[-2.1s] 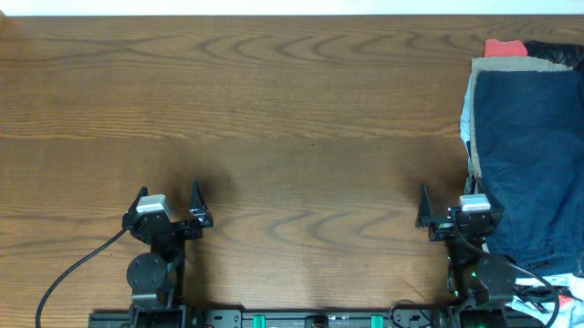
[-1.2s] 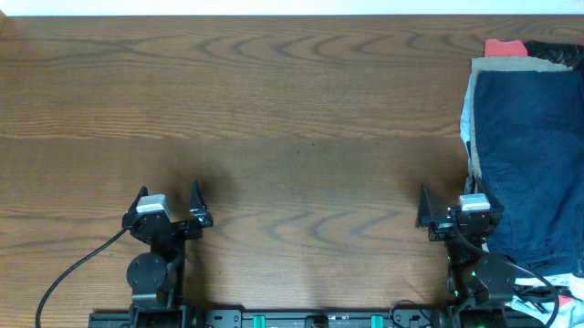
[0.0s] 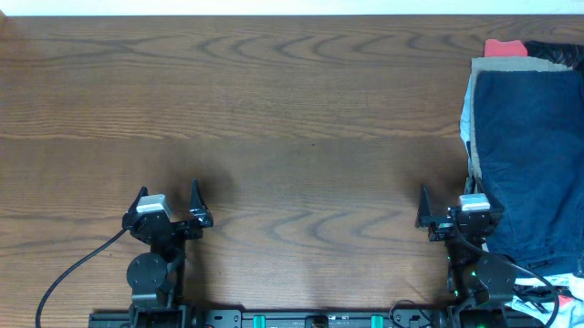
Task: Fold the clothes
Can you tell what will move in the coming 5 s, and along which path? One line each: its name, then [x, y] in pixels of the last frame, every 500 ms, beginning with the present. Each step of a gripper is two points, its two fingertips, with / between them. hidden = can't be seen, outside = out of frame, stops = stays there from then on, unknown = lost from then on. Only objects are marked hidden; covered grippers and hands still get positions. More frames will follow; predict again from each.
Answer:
robot's left gripper: [148, 188]/[195, 182] [148, 188]/[195, 182] [148, 189]/[194, 181] [148, 186]/[195, 177] [162, 186]/[208, 177] [160, 183]/[207, 173] [160, 179]/[207, 169] stops
robot's right gripper: [423, 185]/[475, 180] [423, 185]/[475, 180] [422, 184]/[473, 181] [425, 186]/[475, 185] [420, 178]/[468, 178] [436, 166]/[482, 169] [464, 166]/[498, 172] [484, 170]/[505, 175] [486, 179]/[501, 183] [487, 178]/[493, 180] [479, 175]/[497, 180]

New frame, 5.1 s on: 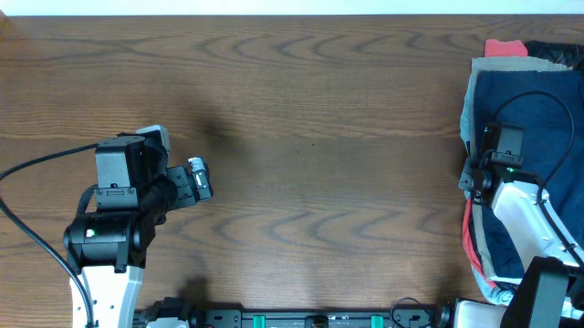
navy blue shorts: [535, 170] [535, 170] [533, 160] [495, 159] [481, 155] [468, 152] [468, 152] [468, 152] [440, 153] [343, 150] [260, 140]
robot's left gripper: [160, 177]/[207, 168] [160, 178]/[207, 168] [160, 177]/[207, 168] [160, 177]/[207, 168] [181, 169]/[224, 161] [263, 178]/[301, 178] [329, 205]/[367, 203] [374, 224]/[395, 221] [338, 212]/[339, 212] [215, 157]/[216, 156] [140, 148]/[171, 118]
robot's right gripper: [480, 176]/[496, 180] [485, 181]/[485, 181] [488, 139]/[488, 139] [400, 122]/[400, 122] [380, 133]/[418, 131] [414, 149]/[458, 157] [455, 162]/[502, 180] [456, 165]/[504, 183] [456, 167]/[504, 183] [455, 170]/[504, 185] [438, 163]/[483, 178]

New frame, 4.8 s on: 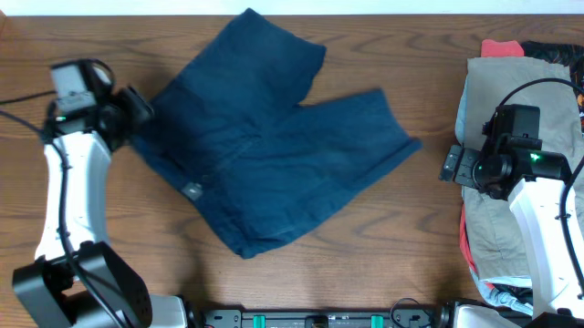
navy blue shorts: [261, 140] [258, 140] [256, 139] [260, 141] [292, 151] [311, 158] [309, 146] [296, 128] stops
robot's left gripper: [126, 122]/[149, 101] [186, 197]/[221, 170] [226, 244]/[261, 218] [226, 242]/[260, 216] [228, 224]/[260, 203] [228, 196]/[244, 184] [228, 166]/[229, 165] [196, 187]/[228, 162] [208, 219]/[244, 193] [241, 242]/[268, 208] [245, 231]/[252, 219]
robot's right gripper: [448, 167]/[494, 182] [428, 163]/[467, 174] [395, 152]/[428, 161] [397, 156]/[401, 157] [456, 188]/[456, 188] [461, 198]/[461, 198] [450, 190]/[450, 190] [430, 167]/[430, 167] stops

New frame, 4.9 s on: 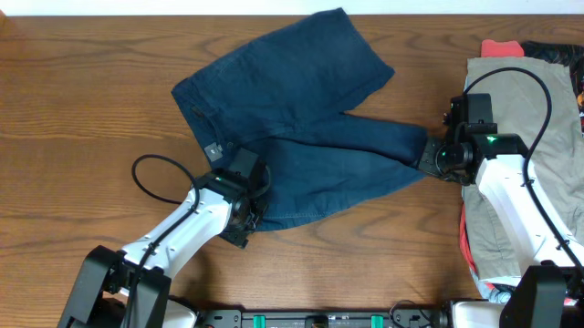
navy blue shorts: [293, 125] [291, 127] [278, 145] [283, 129] [290, 128] [272, 123] [269, 124] [273, 125] [289, 132] [306, 137] [316, 139]
robot's left gripper: [243, 236]/[256, 216] [241, 236]/[242, 235] [226, 240]/[228, 240] [214, 200]/[215, 200] [190, 172]/[190, 171] [165, 158]/[171, 135] [163, 185]/[174, 154] [175, 182]/[187, 152] [192, 176]/[210, 149] [198, 175]/[226, 157] [186, 176]/[217, 156]
robot's right gripper: [427, 164]/[429, 164] [427, 166]/[427, 166] [437, 164]/[437, 164] [437, 108]/[437, 108] [379, 61]/[379, 61] [319, 44]/[343, 37] [329, 87]/[365, 80] [351, 107]/[365, 104] [381, 137]/[384, 137] [393, 145]/[400, 145] [408, 130]/[429, 131]

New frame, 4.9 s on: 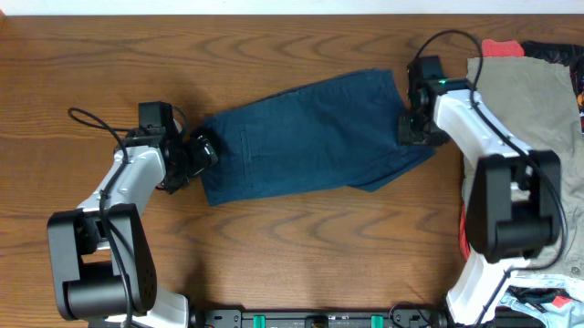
navy blue shorts: [316, 139] [316, 139] [316, 151] [298, 161] [278, 178] [280, 178] [290, 175] [306, 177] [318, 182] stops
robot's left gripper: [186, 176]/[216, 157] [203, 170]/[230, 153] [221, 185]/[222, 184] [210, 173]/[211, 172] [210, 149]/[211, 148] [210, 157]/[211, 157] [220, 157]/[221, 157] [281, 158]/[282, 157] [336, 166]/[350, 164] [276, 128]/[296, 121] [243, 134]/[276, 123]
robot's right gripper: [407, 139]/[425, 139] [403, 121]/[425, 122] [390, 124]/[390, 124] [323, 164]/[323, 164] [255, 207]/[256, 207] [327, 157]/[328, 157] [377, 168]/[377, 168] [374, 174]/[374, 174] [368, 175]/[376, 174] [386, 158]/[399, 157] [336, 174]/[347, 170]

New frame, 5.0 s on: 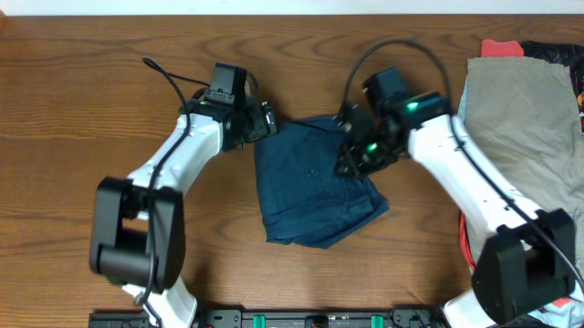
navy blue shorts: [315, 182] [305, 178] [272, 160] [149, 146] stops
robot's left gripper: [243, 134]/[276, 123] [267, 144]/[271, 143] [214, 127]/[215, 127] [54, 170]/[70, 131] [116, 128]/[138, 98] [207, 136]/[247, 136] [203, 160]/[243, 162] [220, 162]/[257, 163] [229, 164]/[262, 165] [205, 150]/[242, 154] [217, 153]/[251, 157]
robot's right gripper: [336, 174]/[347, 170] [339, 206]/[352, 202] [361, 187]/[376, 185] [374, 177]/[391, 176] stops

